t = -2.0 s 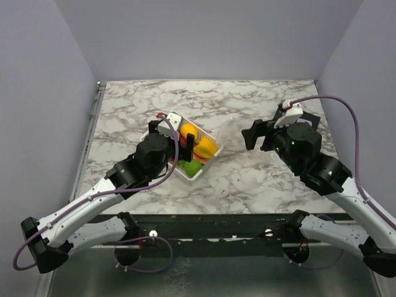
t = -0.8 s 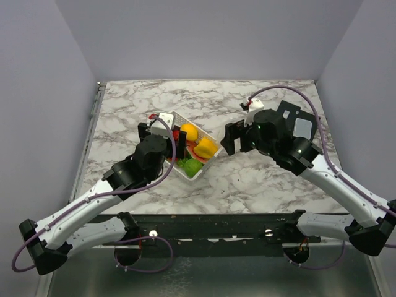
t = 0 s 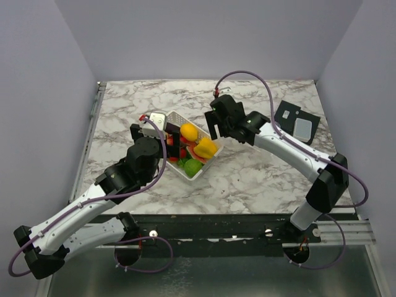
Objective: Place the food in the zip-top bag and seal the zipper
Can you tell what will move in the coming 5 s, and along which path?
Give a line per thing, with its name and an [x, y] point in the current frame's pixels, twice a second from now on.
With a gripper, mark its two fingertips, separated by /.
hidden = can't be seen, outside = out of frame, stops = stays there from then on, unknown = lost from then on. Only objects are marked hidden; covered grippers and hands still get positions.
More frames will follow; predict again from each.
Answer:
clear zip-top bag: [243, 136] [243, 136] [243, 136] [243, 136] [243, 136] [243, 134] [242, 131] [233, 131] [226, 134] [225, 137] [226, 139]
robot's left gripper: [152, 131]/[177, 136] [149, 131]/[174, 135] [147, 131]/[173, 134] [145, 132]/[171, 135] [145, 132]/[171, 135] [150, 133]/[175, 136] [167, 137]/[191, 140] [190, 142]/[210, 142] [204, 149]/[223, 146] [215, 151]/[229, 146] [224, 151]/[229, 149]
robot's right gripper: [215, 131]/[235, 125] [213, 128]/[231, 123] [219, 128]/[233, 123] [225, 130]/[231, 127] [230, 127]/[230, 127] [238, 118]/[238, 118] [242, 125]/[242, 125] [241, 133]/[241, 133] [237, 139]/[237, 139] [236, 142]/[236, 142] [234, 144]/[234, 144]

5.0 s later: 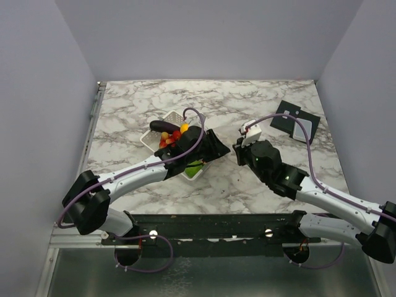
clear zip-top bag: [226, 139] [227, 140] [233, 140] [232, 136] [228, 131] [225, 127] [219, 123] [197, 113] [170, 104] [148, 105] [141, 112]
robot's left gripper: [224, 151]/[229, 149] [227, 152]/[227, 152] [226, 153]/[226, 153] [218, 151]/[218, 151] [211, 145]/[211, 145] [211, 135]/[211, 135] [204, 119]/[204, 119] [178, 107]/[178, 107] [147, 106]/[147, 106] [125, 113]/[125, 113] [120, 122]/[120, 122]
robot's right gripper: [234, 144]/[234, 144] [237, 144]/[237, 144] [245, 136]/[245, 136] [248, 133]/[248, 133] [243, 134]/[243, 134] [241, 128]/[245, 127] [234, 123]/[249, 119] [231, 124]/[246, 120] [213, 128]/[228, 122] [208, 127]/[220, 121] [205, 131]/[215, 127]

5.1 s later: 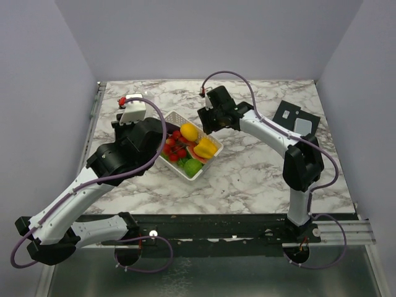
clear zip-top bag: [140, 114] [140, 119] [141, 120] [141, 121] [149, 123] [160, 125] [170, 126] [173, 126] [176, 128] [182, 131] [183, 131]
white plastic basket: [183, 145] [183, 145] [181, 144] [185, 143] [203, 145] [219, 145] [232, 141] [236, 140] stops
yellow bell pepper: [205, 148] [205, 148] [202, 149] [205, 152] [222, 157] [237, 160] [249, 157] stops
yellow lemon: [189, 131] [189, 131] [189, 131] [194, 132] [214, 137] [232, 138] [245, 136] [249, 136] [249, 136] [249, 136] hidden
dark purple eggplant: [165, 127] [165, 127] [167, 124] [171, 121] [193, 122] [213, 121] [228, 118] stops
round green vegetable: [192, 167] [192, 167] [187, 166] [187, 166] [202, 169] [215, 169] [227, 164] stops
red tomato cluster: [173, 145] [173, 145] [172, 143] [175, 142] [193, 143] [210, 141] [224, 138] [226, 137] [226, 137] [226, 137] hidden
watermelon slice: [197, 153] [197, 153] [193, 153] [194, 153] [211, 157] [227, 158] [239, 155] stops
robot's left gripper: [120, 124]/[120, 124] [121, 130]/[121, 130] [119, 132]/[119, 132] [119, 133]/[119, 133] [127, 134]/[127, 134] [143, 134]/[143, 134] [152, 134]/[152, 134] [150, 134]/[150, 134] [151, 134]/[151, 134] [165, 140]/[165, 140] [173, 142]/[173, 142]
robot's right gripper: [204, 131]/[213, 127] [201, 132]/[209, 128] [203, 133]/[204, 133] [208, 136]/[208, 136] [228, 141]/[228, 141] [246, 144]/[246, 144] [260, 142]/[260, 142] [255, 134]/[265, 133] [230, 133]/[241, 131] [214, 143]/[224, 143] [198, 148]/[207, 148]

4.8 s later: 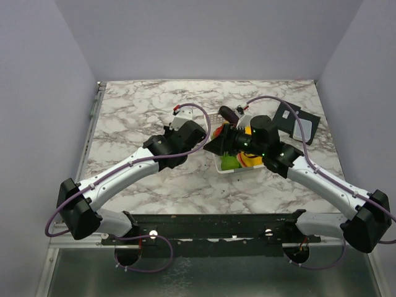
clear zip-top bag: [183, 131] [182, 131] [181, 131] [177, 130] [173, 127] [172, 125] [173, 125] [174, 125] [175, 126] stops
robot's left gripper: [170, 141]/[170, 141] [174, 142]/[174, 142] [173, 142]/[173, 142] [170, 138]/[170, 138] [161, 134]/[161, 134] [153, 130]/[153, 130] [152, 129]/[152, 129] [152, 130]/[152, 130] [153, 131]/[153, 131] stops
robot's right gripper: [205, 146]/[214, 146] [190, 150]/[200, 150] [176, 145]/[187, 146] [182, 147]/[186, 147] [194, 146]/[194, 146] [201, 139]/[201, 139] [196, 142]/[197, 141] [184, 143]/[193, 142] [182, 137]/[193, 135] [189, 140]/[200, 138] [210, 143]/[224, 140]

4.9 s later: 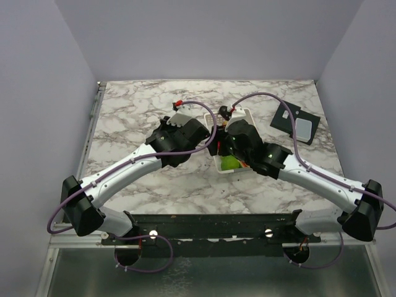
clear zip-top bag: [176, 128] [176, 130] [176, 131] [175, 133] [175, 134] [175, 134] [175, 134] [174, 135] [173, 136] [173, 138] [173, 139]
yellow bell pepper: hidden hidden [252, 157] [252, 157] [251, 157] [251, 156] [251, 150] [239, 143] [220, 145] [203, 149] [190, 151]
robot's left gripper: [155, 132]/[155, 132] [160, 133]/[160, 133] [160, 135]/[160, 135] [160, 137]/[160, 137] [161, 137]/[161, 137] [162, 137]/[162, 137] [162, 138]/[162, 138] [161, 138]/[161, 138] [165, 138]/[165, 138] [168, 137]/[168, 137] [168, 134]/[168, 134]
robot's right gripper: [206, 142]/[220, 140] [236, 147]/[253, 145] [249, 151]/[267, 150] [245, 155]/[263, 154] [242, 156]/[262, 155] [243, 157]/[260, 156] [245, 151]/[262, 150] [236, 138]/[253, 137] [215, 146]/[226, 143] [194, 154]/[202, 151] [186, 152]/[194, 150]

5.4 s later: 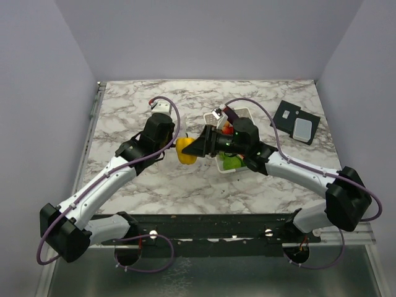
clear zip-top bag: [174, 140] [175, 142] [175, 142] [175, 143] [176, 144] [176, 144] [176, 143] [176, 141] [179, 136] [183, 140] [184, 150]
yellow bell pepper: [186, 150] [182, 149] [181, 145] [179, 150] [172, 156] [170, 154] [170, 154] [171, 152] [179, 147] [190, 152] [190, 159]
robot's left gripper: [169, 134]/[169, 134] [170, 133]/[170, 133] [171, 133]/[171, 133] [172, 133]/[172, 133] [172, 133]/[172, 133] [171, 132]/[171, 132] [170, 132]/[170, 132] [170, 132]/[170, 132] [156, 120]/[156, 120] [162, 147]/[162, 147] [161, 123]/[161, 123]
robot's right gripper: [183, 151]/[190, 150] [179, 149]/[187, 150] [175, 144]/[186, 146] [174, 146]/[189, 147] [174, 147]/[192, 147] [181, 141]/[197, 141] [184, 146]/[200, 145] [188, 139]/[189, 139] [198, 128]/[198, 128] [199, 140]/[199, 140] [197, 136]/[197, 136]

